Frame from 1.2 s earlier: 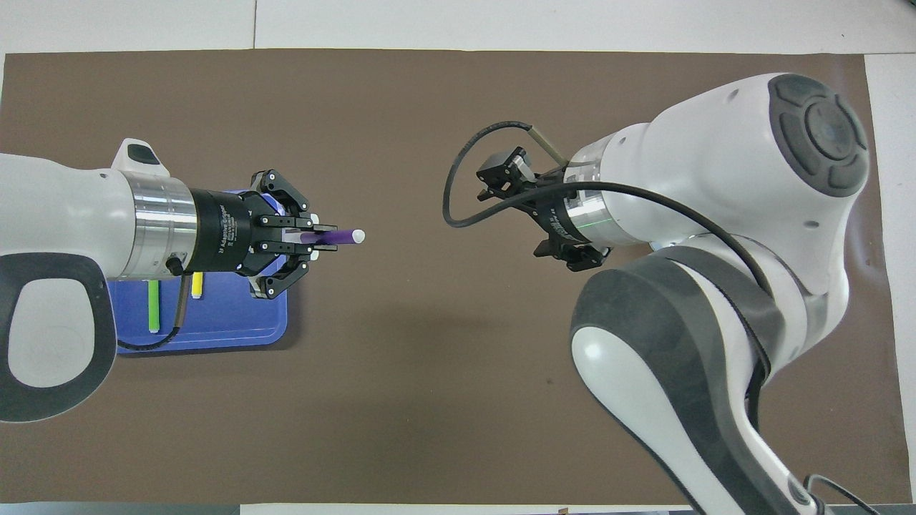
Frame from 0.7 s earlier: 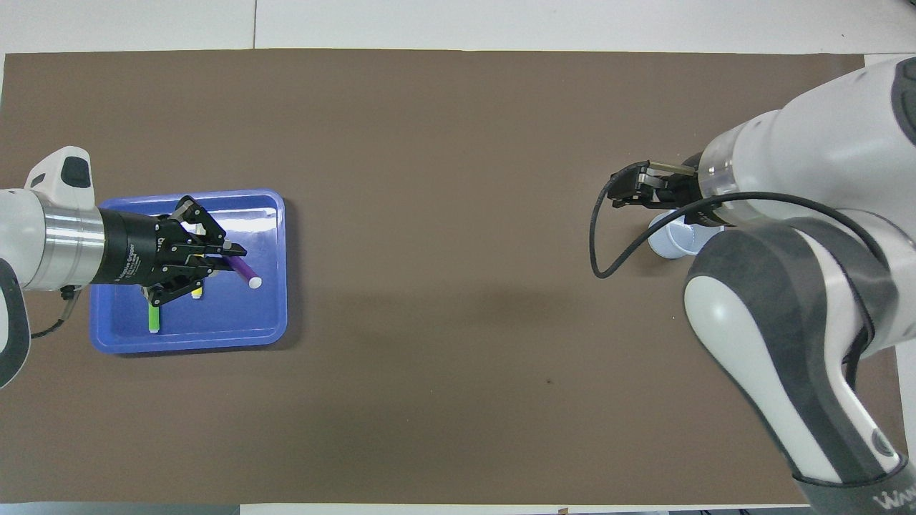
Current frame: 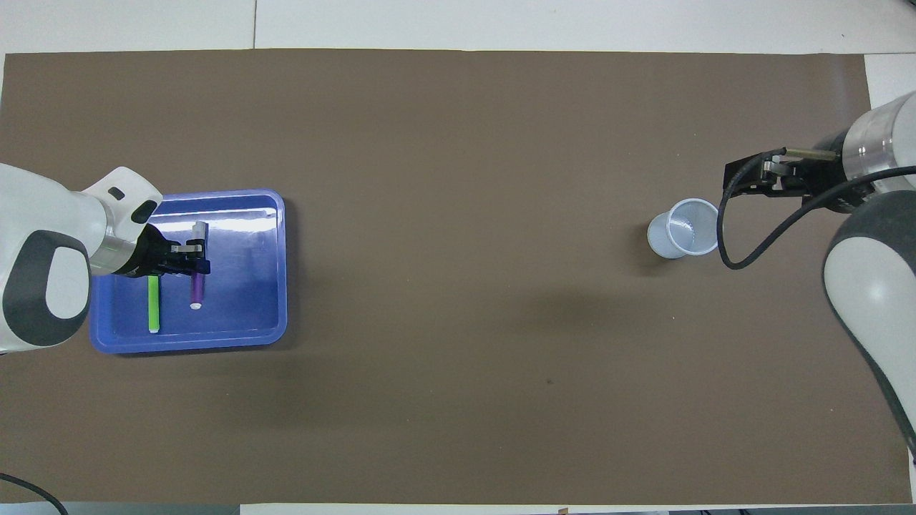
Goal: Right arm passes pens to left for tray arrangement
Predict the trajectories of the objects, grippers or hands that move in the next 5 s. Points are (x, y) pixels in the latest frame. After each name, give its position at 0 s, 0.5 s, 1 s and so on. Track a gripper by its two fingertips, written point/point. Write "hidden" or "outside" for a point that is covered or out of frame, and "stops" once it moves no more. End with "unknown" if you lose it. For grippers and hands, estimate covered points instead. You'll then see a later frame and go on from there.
purple pen: (197, 265) (214, 259) (227, 258) stops
robot's left gripper: (203, 265)/(194, 267) (221, 258)/(212, 259) (233, 255)/(225, 256) (242, 254)/(212, 257) (248, 252)/(200, 257) (241, 246)/(192, 252) (185, 220)/(123, 229) (116, 262)/(36, 273) (95, 277)/(8, 287) (141, 261)/(63, 269) (130, 250)/(45, 255)
robot's right gripper: (801, 201)/(728, 190) (823, 213)/(745, 204) (827, 213)/(748, 203) (830, 215)/(751, 205) (869, 221)/(789, 211) (858, 220)/(777, 213) (850, 225)/(770, 214) (847, 225)/(767, 214) (835, 226)/(757, 215) stops

